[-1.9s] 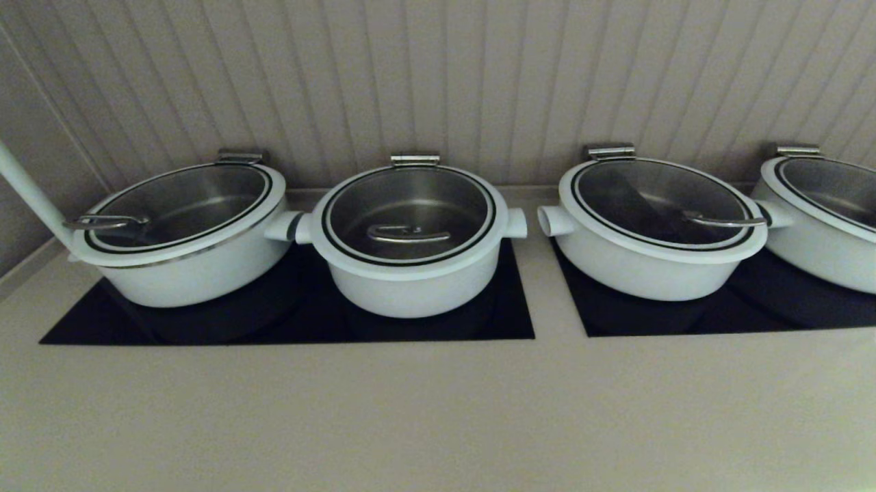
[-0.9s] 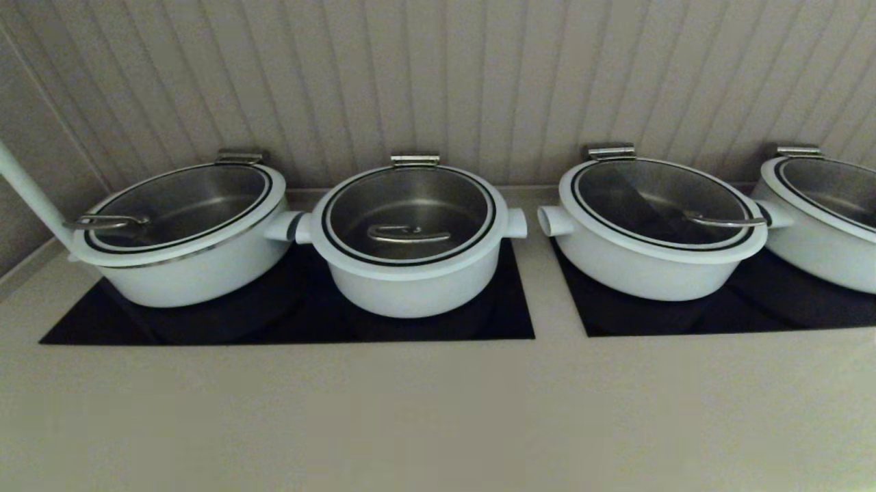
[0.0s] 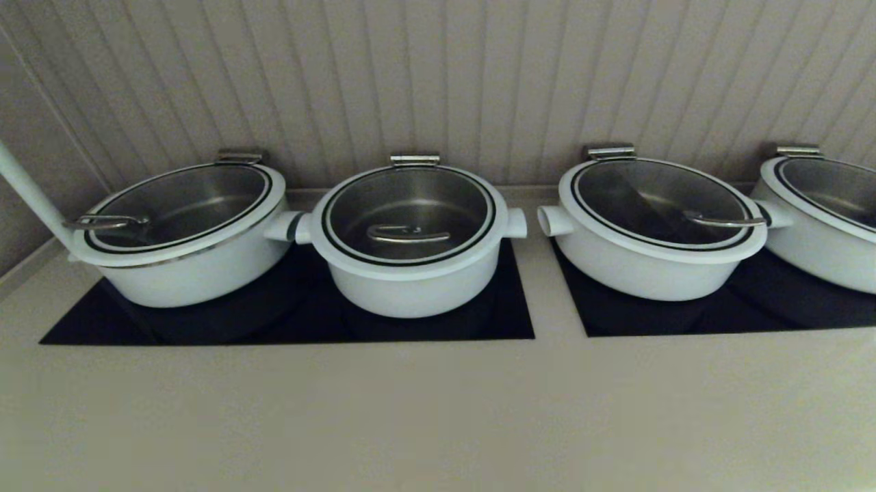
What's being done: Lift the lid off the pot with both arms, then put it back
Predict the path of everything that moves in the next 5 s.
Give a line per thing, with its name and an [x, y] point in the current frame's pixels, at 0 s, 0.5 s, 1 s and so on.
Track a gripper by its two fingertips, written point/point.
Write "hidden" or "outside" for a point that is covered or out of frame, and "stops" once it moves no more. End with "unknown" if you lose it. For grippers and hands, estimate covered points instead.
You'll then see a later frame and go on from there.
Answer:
robot's left gripper: outside [29, 377]/[31, 380] [140, 377]/[141, 381] [219, 390]/[221, 394] [287, 344]/[288, 347] [334, 321]/[335, 324] [359, 276]/[361, 278] [384, 265]/[386, 267] [394, 263]/[396, 265] [403, 247]/[405, 248] [403, 241]/[404, 242]

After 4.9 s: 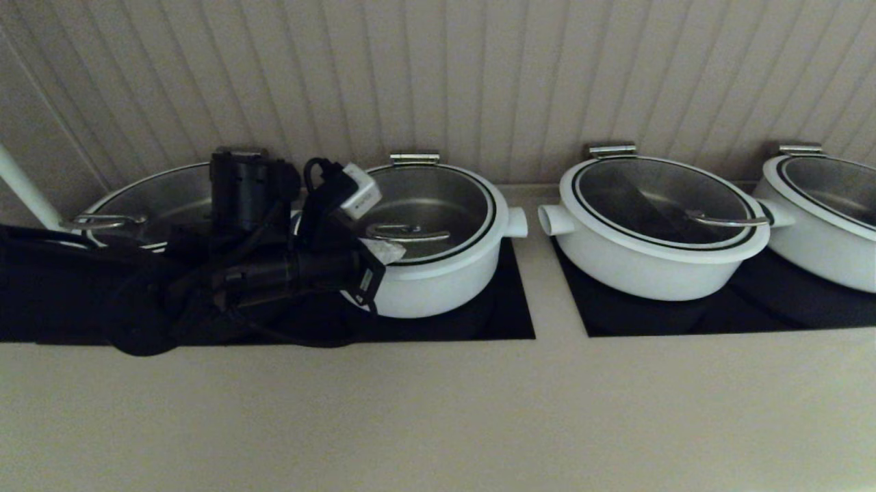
glass pot lid with white rim: [409, 220] [408, 209] [408, 201] [407, 196] [407, 192] [407, 187] stops
robot's left gripper: [403, 247]/[404, 248] [403, 216]/[404, 217] [405, 197]/[406, 199] [408, 177]/[410, 178] [404, 166]/[405, 167] [398, 166]/[400, 167] [400, 150]/[402, 151] [400, 155]/[401, 156] [398, 160]/[400, 161] stops
robot's right gripper: outside outside outside outside outside outside outside outside outside [772, 431]/[772, 427] [637, 362]/[637, 359]

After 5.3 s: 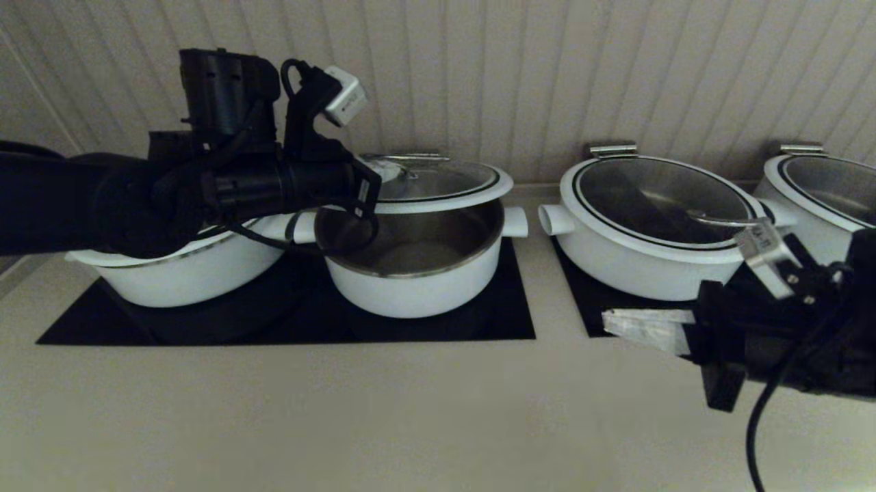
robot's left gripper: [397, 166]/[398, 167] [396, 170]/[398, 171] [397, 172]/[399, 173] [391, 173]/[393, 174] [361, 180]/[363, 181] [326, 190]/[328, 191] [305, 198]/[307, 199] [298, 228]/[300, 229] [300, 247]/[302, 248] [329, 242]/[330, 243] [344, 228]/[346, 229]
robot's right gripper: [598, 319]/[599, 317] [537, 246]/[538, 244] [480, 223]/[481, 221] [474, 221]/[475, 219] [475, 205]/[476, 204] stops

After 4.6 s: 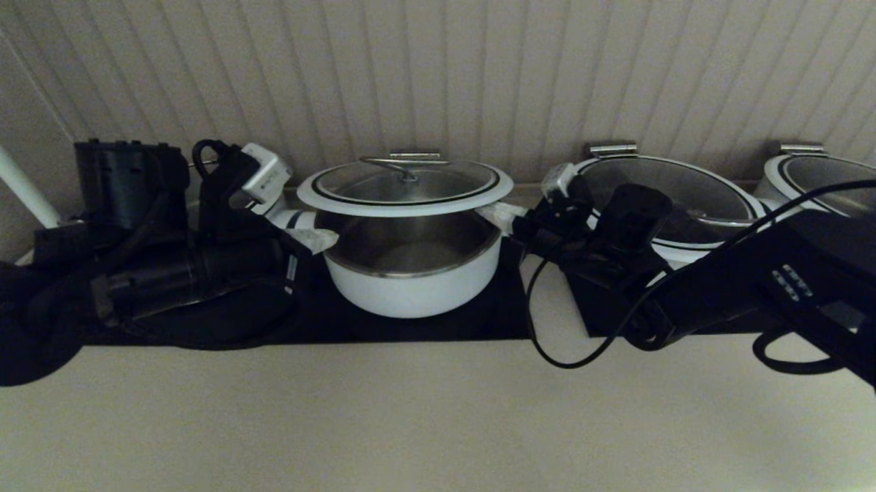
robot's left gripper: [334, 234]/[336, 235] [345, 229]/[346, 230] [348, 221]/[350, 222] [350, 220]/[352, 221] [351, 220]/[353, 221] [353, 219]/[354, 220] [357, 220]/[359, 220] [357, 218]/[359, 219] [357, 219]/[359, 220] [358, 218]/[359, 219] [362, 206]/[364, 207]
robot's right gripper: [472, 204]/[473, 203] [472, 204]/[473, 203] [487, 209]/[489, 208] [542, 228]/[544, 227] [623, 254]/[624, 252] [684, 295]/[686, 294] [728, 343]/[730, 342] [793, 446]/[796, 444] outside outside outside

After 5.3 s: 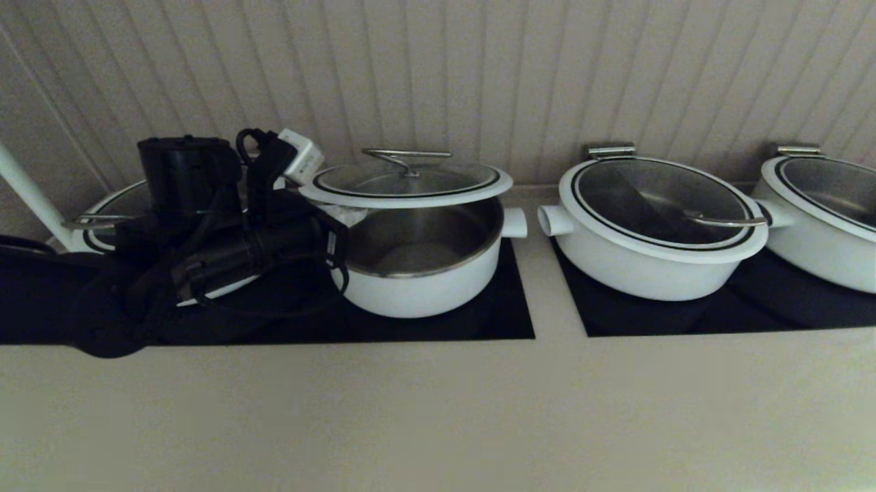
glass pot lid with white rim: [407, 182] [407, 179] [407, 177] [407, 175] [407, 171] [407, 162] [407, 154] [408, 146] [409, 139] [409, 128] [409, 119]
robot's left gripper: [364, 206]/[366, 207] [364, 202]/[366, 203] [363, 199]/[365, 200] [362, 198]/[364, 199] [361, 192]/[363, 193] [363, 178]/[365, 179] [366, 166]/[368, 167] [365, 146]/[367, 147] [364, 128]/[366, 129] [363, 105]/[365, 106] [364, 84]/[366, 85]

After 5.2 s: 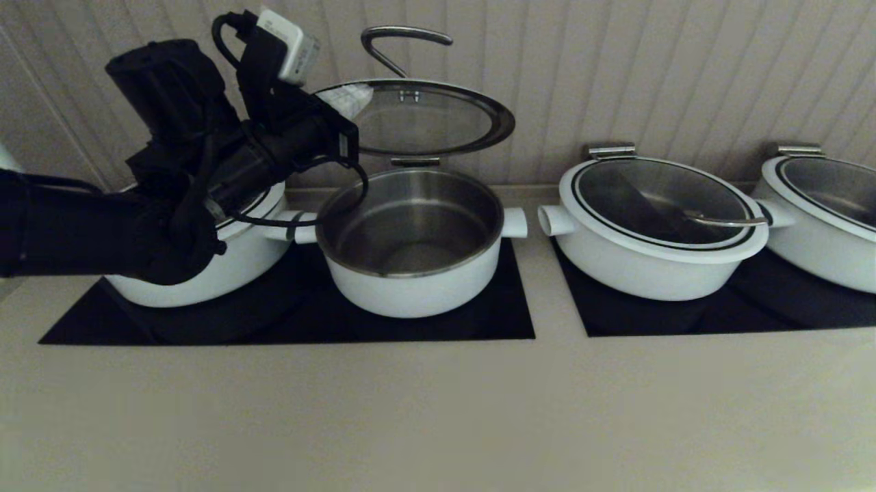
glass pot lid with white rim: [409, 116] [409, 101] [408, 128] [407, 159] [405, 190] stops
robot's left gripper: [366, 84]/[368, 85] [366, 52]/[368, 54] [366, 40]/[368, 41] [358, 7]/[361, 8] [351, 6]/[354, 7] [348, 20]/[350, 21] [334, 74]/[336, 75] [292, 105]/[294, 107] [267, 233]/[269, 235] [280, 245]/[282, 247] [314, 242]/[316, 244]

